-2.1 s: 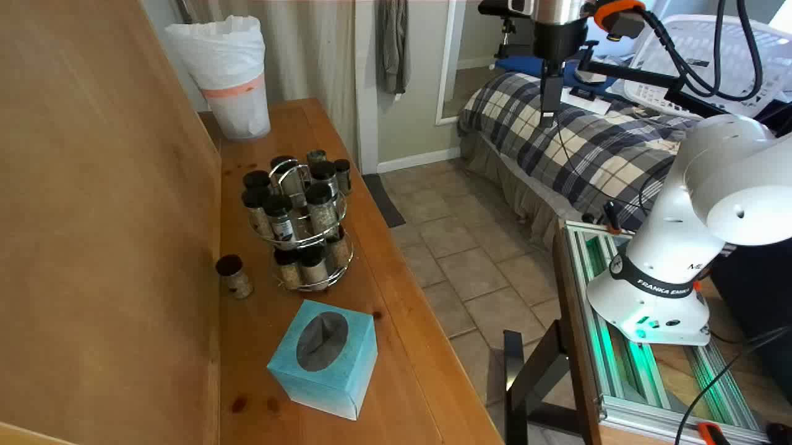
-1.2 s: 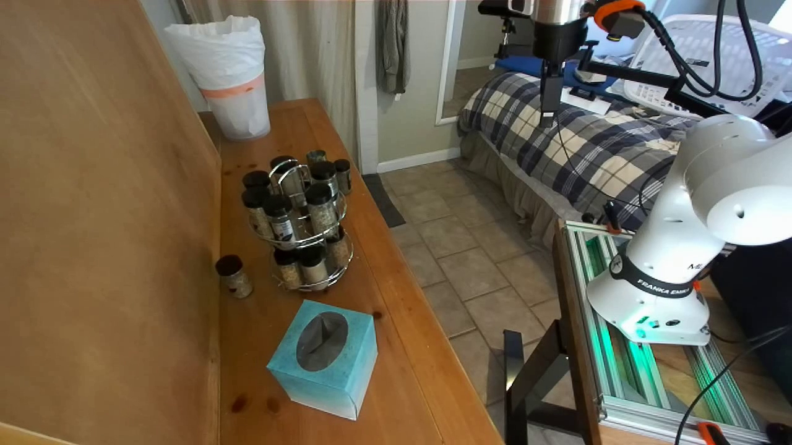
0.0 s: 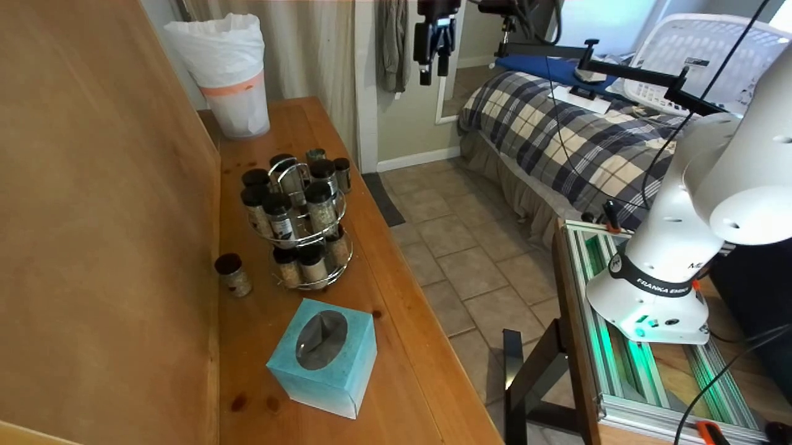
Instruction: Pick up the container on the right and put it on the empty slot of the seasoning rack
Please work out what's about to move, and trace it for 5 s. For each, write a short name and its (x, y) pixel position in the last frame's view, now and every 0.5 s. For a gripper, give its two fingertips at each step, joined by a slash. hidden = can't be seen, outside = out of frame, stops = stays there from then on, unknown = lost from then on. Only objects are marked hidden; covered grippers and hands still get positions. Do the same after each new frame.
gripper: (445, 77)/(429, 87) (409, 94)/(388, 102) (401, 102)/(378, 109) (401, 102)/(378, 109) (386, 113)/(363, 122) (377, 130)/(355, 140) (368, 144)/(345, 153) (361, 151)/(336, 159) (359, 164)/(336, 171) (355, 170)/(341, 175) (347, 174)/(333, 178)

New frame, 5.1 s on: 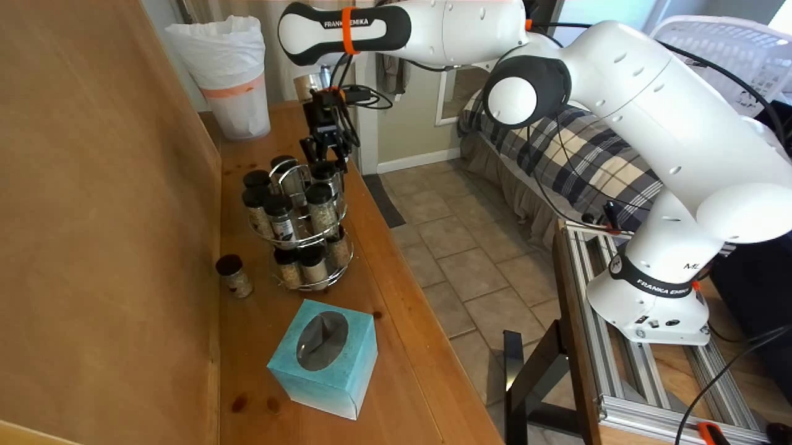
black-lidded spice jar: (335, 177) (324, 163) (316, 145) (308, 128) (312, 141) (315, 154) (315, 158) (315, 162) (314, 165) (314, 170) (315, 173)
gripper: (345, 173)/(330, 178) (334, 159)/(319, 167) (324, 121)/(308, 129) (319, 119)/(303, 125) (319, 129)/(302, 136) (323, 149)/(307, 156) (324, 150)/(309, 158) (323, 153)/(309, 161) (323, 158)/(310, 165) (324, 162)/(311, 169) (327, 166)/(311, 176)

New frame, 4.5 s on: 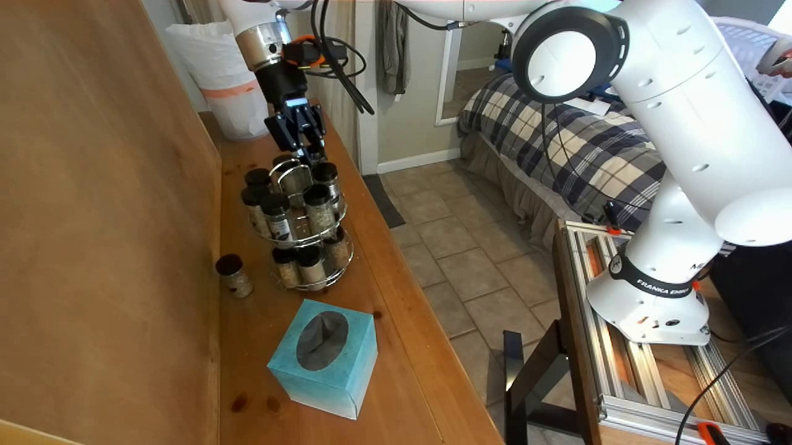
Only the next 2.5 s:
gripper: (324, 162)/(311, 169) (326, 166)/(311, 176) (328, 156)/(307, 173) (322, 146)/(302, 166) (315, 123)/(290, 144) (306, 90)/(257, 112)

